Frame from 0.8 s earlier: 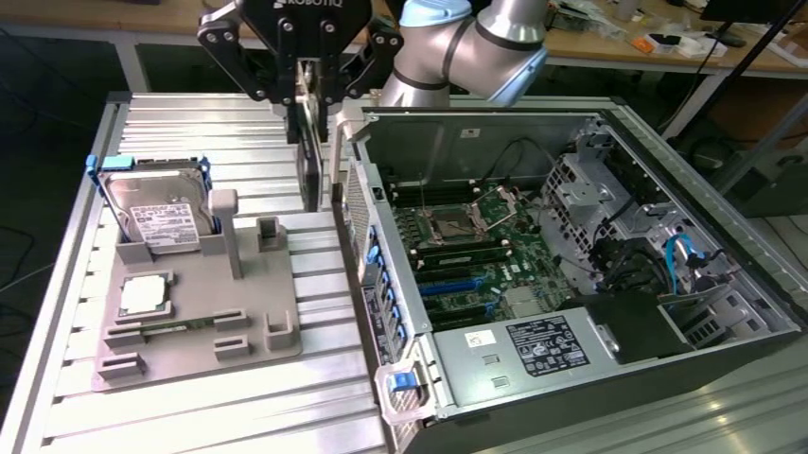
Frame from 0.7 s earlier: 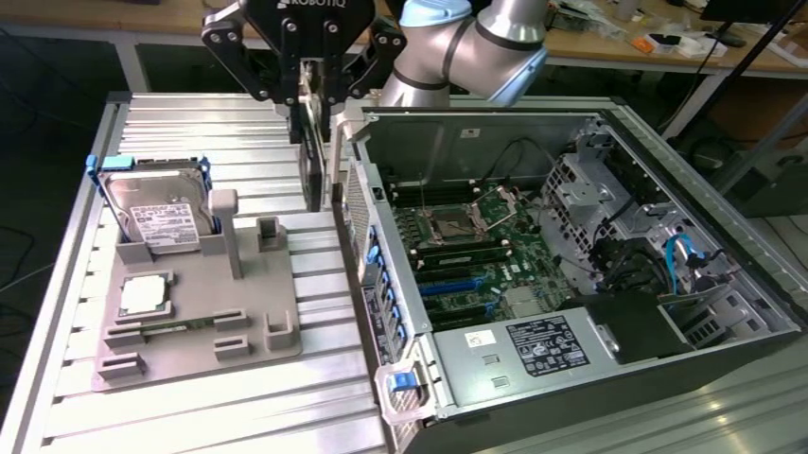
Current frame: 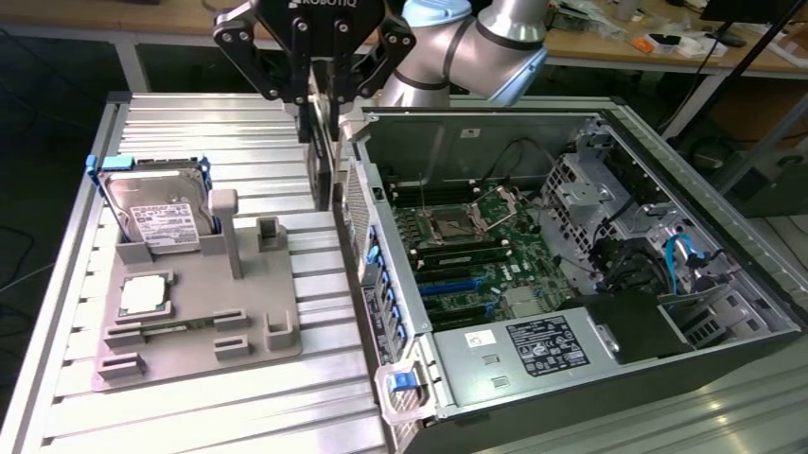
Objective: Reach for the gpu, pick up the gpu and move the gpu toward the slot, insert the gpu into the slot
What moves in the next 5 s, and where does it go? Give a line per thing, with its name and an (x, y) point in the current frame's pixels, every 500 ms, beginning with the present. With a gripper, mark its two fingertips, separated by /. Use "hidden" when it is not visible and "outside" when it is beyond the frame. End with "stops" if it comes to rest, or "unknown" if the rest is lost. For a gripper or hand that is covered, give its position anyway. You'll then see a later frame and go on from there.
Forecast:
graphics card: (319, 132) (327, 132) (337, 131) (352, 129) (367, 128) (382, 127) (397, 127) (411, 126) (425, 125) (436, 124) (444, 124)
gripper: (328, 134)/(308, 135) (333, 131)/(312, 132) (343, 131)/(323, 132) (361, 130)/(342, 131) (378, 130)/(359, 131) (393, 130)/(374, 131) (409, 129)/(391, 130) (423, 129)/(405, 130) (435, 129)/(417, 130) (446, 129)/(429, 130) (457, 129)/(440, 130)

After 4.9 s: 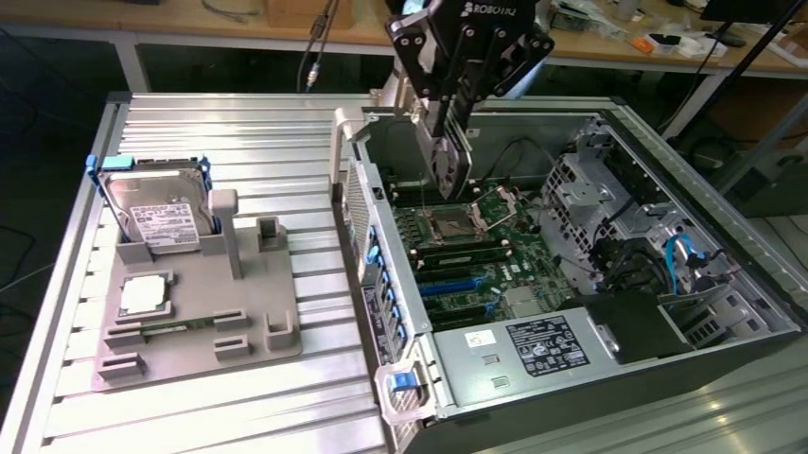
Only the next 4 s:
graphics card: (442, 124) (453, 124) (462, 123) (471, 122) (477, 121) (483, 120) (490, 119) (500, 119) (508, 119)
gripper: (455, 129)/(438, 130) (465, 129)/(448, 130) (475, 129)/(459, 130) (484, 129)/(468, 130) (492, 129)/(476, 130) (498, 129)/(482, 130) (503, 128)/(488, 130) (510, 128)/(496, 130) (528, 128)/(514, 130)

